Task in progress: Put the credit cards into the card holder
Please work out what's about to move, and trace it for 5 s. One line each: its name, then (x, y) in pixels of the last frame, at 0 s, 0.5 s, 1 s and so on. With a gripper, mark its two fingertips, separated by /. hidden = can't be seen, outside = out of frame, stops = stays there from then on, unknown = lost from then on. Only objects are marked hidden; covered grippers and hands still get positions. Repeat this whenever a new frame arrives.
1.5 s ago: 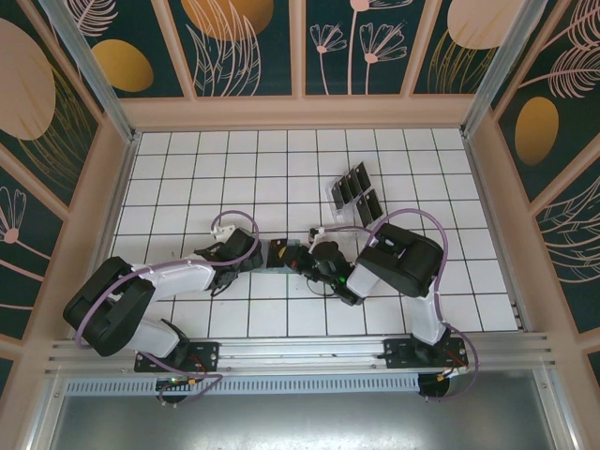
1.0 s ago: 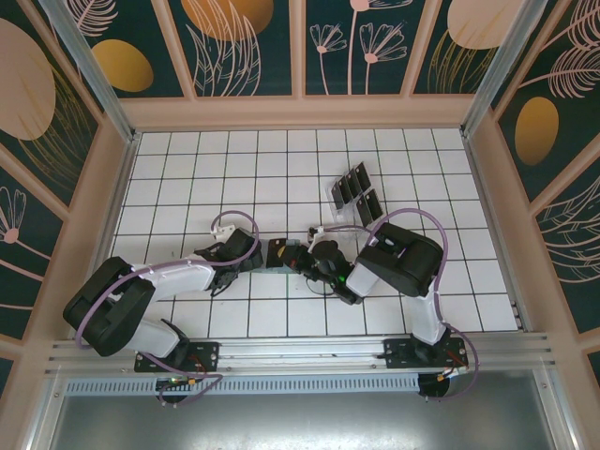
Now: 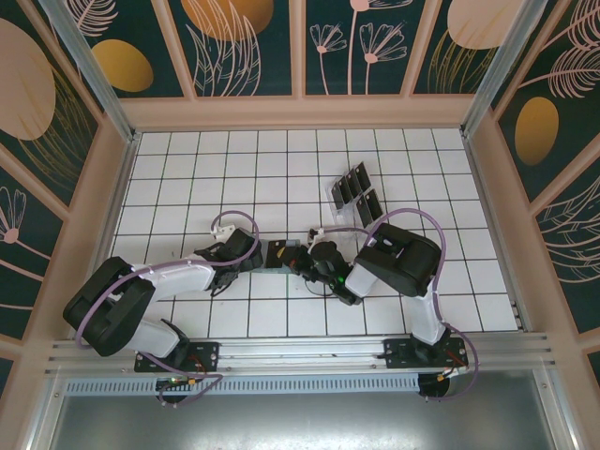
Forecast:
robot's left gripper: (220, 259)/(251, 252) (220, 259)/(251, 252) (220, 259)/(251, 252) (220, 259)/(251, 252) (220, 260)/(252, 252) (219, 257)/(251, 251) (207, 261)/(239, 252) (206, 265)/(238, 257) stops
robot's right gripper: (281, 253)/(281, 253) (282, 253)/(282, 253) (279, 253)/(279, 253) (276, 251)/(278, 253) (275, 246)/(284, 252) (282, 243)/(292, 247) (284, 238)/(293, 239) (283, 249)/(292, 251) (280, 250)/(287, 251) (272, 251)/(279, 252) (274, 251)/(285, 251)

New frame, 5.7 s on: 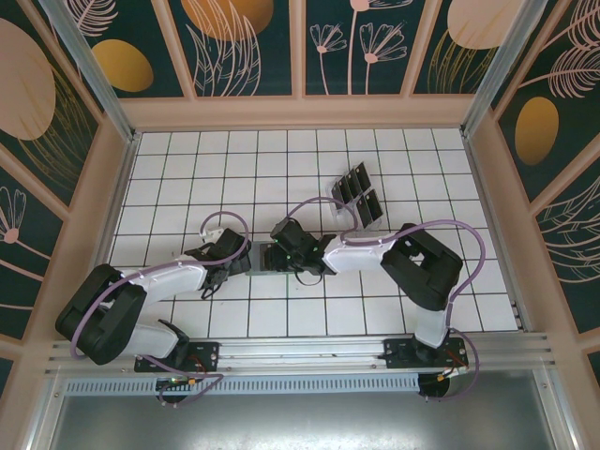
robot's right gripper: (270, 260)/(281, 259) (267, 259)/(279, 259) (262, 257)/(274, 257) (267, 250)/(278, 249) (267, 253)/(278, 253) (264, 254)/(274, 254) (259, 252)/(269, 251) (264, 255)/(277, 255) (285, 260)/(297, 260) (280, 250)/(292, 250) (281, 246)/(293, 246)

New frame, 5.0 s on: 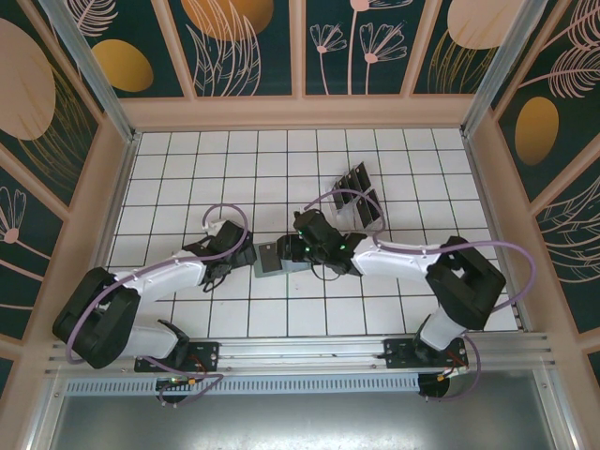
robot's left gripper: (214, 258)/(245, 249) (218, 241)/(250, 233) (218, 239)/(249, 230) (226, 238)/(257, 230) (229, 245)/(259, 239) (222, 253)/(253, 245) (222, 257)/(253, 249) stops
robot's right gripper: (281, 246)/(293, 246) (295, 245)/(308, 246) (297, 244)/(309, 245) (299, 241)/(312, 242) (293, 245)/(306, 245) (291, 239)/(303, 237) (292, 240)/(304, 239) (301, 248)/(306, 247) (310, 252)/(311, 252) (296, 243)/(303, 243) (287, 252)/(291, 252)

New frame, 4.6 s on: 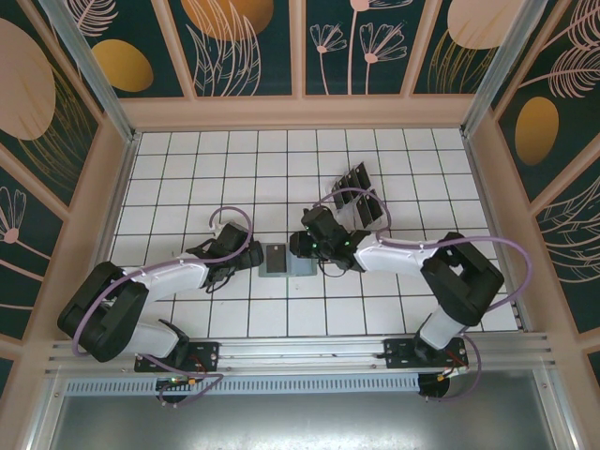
robot's left gripper: (223, 258)/(254, 251) (223, 257)/(254, 251) (223, 257)/(254, 251) (224, 255)/(254, 249) (232, 251)/(263, 245) (240, 254)/(270, 249) (248, 255)/(278, 252) (248, 259)/(278, 257) (257, 258)/(287, 259) (252, 261)/(283, 262) (251, 260)/(282, 260)
robot's right gripper: (294, 243)/(300, 243) (286, 254)/(290, 254) (282, 255)/(285, 256) (281, 246)/(290, 246) (294, 239)/(304, 237) (297, 244)/(307, 243) (291, 248)/(301, 248) stops

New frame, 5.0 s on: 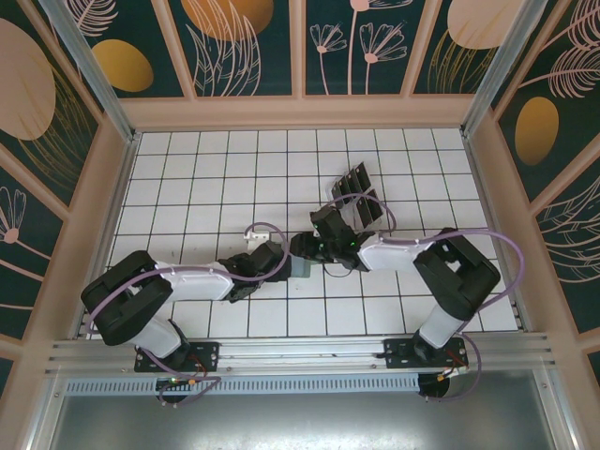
robot's left gripper: (251, 260)/(282, 260) (251, 260)/(282, 259) (250, 260)/(282, 259) (250, 260)/(281, 259) (250, 260)/(281, 259) (231, 258)/(264, 254) (216, 260)/(248, 254) (220, 262)/(251, 254) (220, 262)/(251, 254) (218, 260)/(249, 250) (214, 258)/(244, 246)
robot's right gripper: (293, 247)/(303, 249) (294, 246)/(304, 249) (293, 251)/(304, 254) (292, 250)/(302, 253) (292, 250)/(300, 253) (286, 251)/(295, 254) (286, 251)/(295, 254) (285, 252)/(293, 254) (279, 250)/(288, 252) (268, 244)/(277, 246) (259, 245)/(268, 247)

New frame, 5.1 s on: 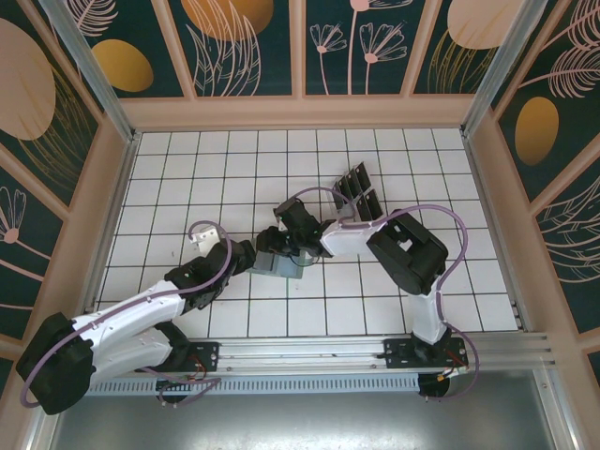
black credit card: (365, 212) (365, 212) (365, 212) (365, 212) (365, 212) (364, 212) (362, 211) (362, 204) (352, 213) (342, 223) (330, 239)
robot's left gripper: (214, 258)/(244, 246) (215, 264)/(246, 254) (227, 251)/(259, 244) (228, 248)/(260, 243) (230, 246)/(262, 242) (232, 247)/(263, 242) (233, 246)/(264, 241) (236, 246)/(268, 242) (243, 251)/(273, 246) (250, 258)/(279, 252) (240, 257)/(271, 250)
robot's right gripper: (259, 245)/(268, 248) (258, 237)/(269, 239) (337, 196)/(349, 198) (365, 198)/(374, 198) (364, 200)/(372, 200) (361, 203)/(366, 203) (362, 203)/(362, 203) (363, 196)/(363, 196) (359, 192)/(359, 192) (343, 215)/(343, 215) (333, 231)/(333, 231)

